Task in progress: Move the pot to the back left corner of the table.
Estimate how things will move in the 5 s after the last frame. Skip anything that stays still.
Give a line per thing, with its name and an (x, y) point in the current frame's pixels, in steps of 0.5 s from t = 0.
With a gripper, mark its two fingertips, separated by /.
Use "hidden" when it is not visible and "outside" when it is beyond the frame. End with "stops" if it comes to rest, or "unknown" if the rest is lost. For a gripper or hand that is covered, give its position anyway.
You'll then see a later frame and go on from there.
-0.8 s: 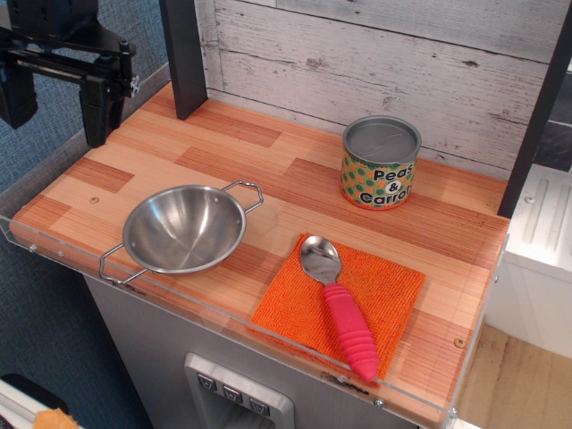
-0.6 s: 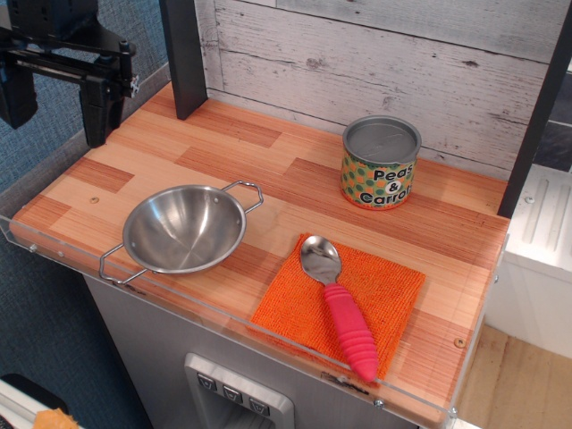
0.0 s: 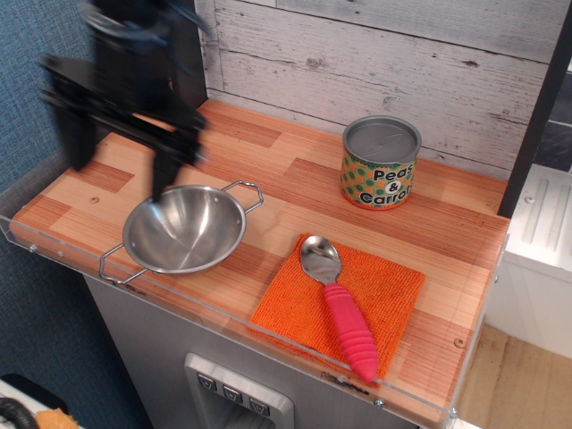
small steel pot: (184, 230) (184, 230) (184, 230) (184, 230) (175, 223) (159, 216) (153, 196) (163, 158) (193, 137) (209, 130) (213, 130)
black robot gripper: (79, 170)/(156, 199) (139, 223)/(206, 267) (156, 244)/(215, 290) (163, 248)/(215, 295) (167, 260)/(193, 290) (163, 251)/(179, 274) (165, 227)/(175, 247) (177, 183)/(186, 203) (204, 156)/(213, 174) (219, 148)/(229, 167) (221, 150)/(234, 172)

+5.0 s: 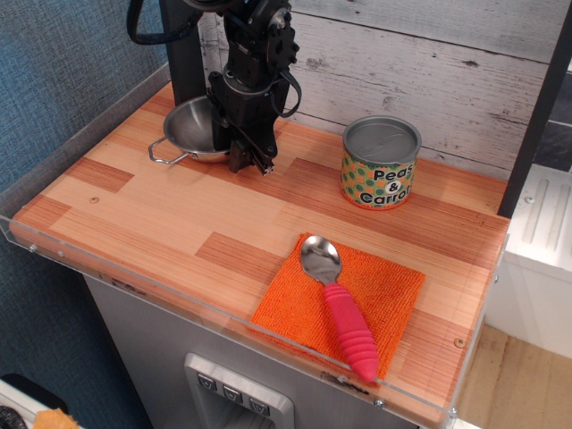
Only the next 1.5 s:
black robot gripper: (221, 150)/(234, 172) (191, 136)/(218, 161) (160, 121)/(201, 150) (130, 107)/(185, 140)

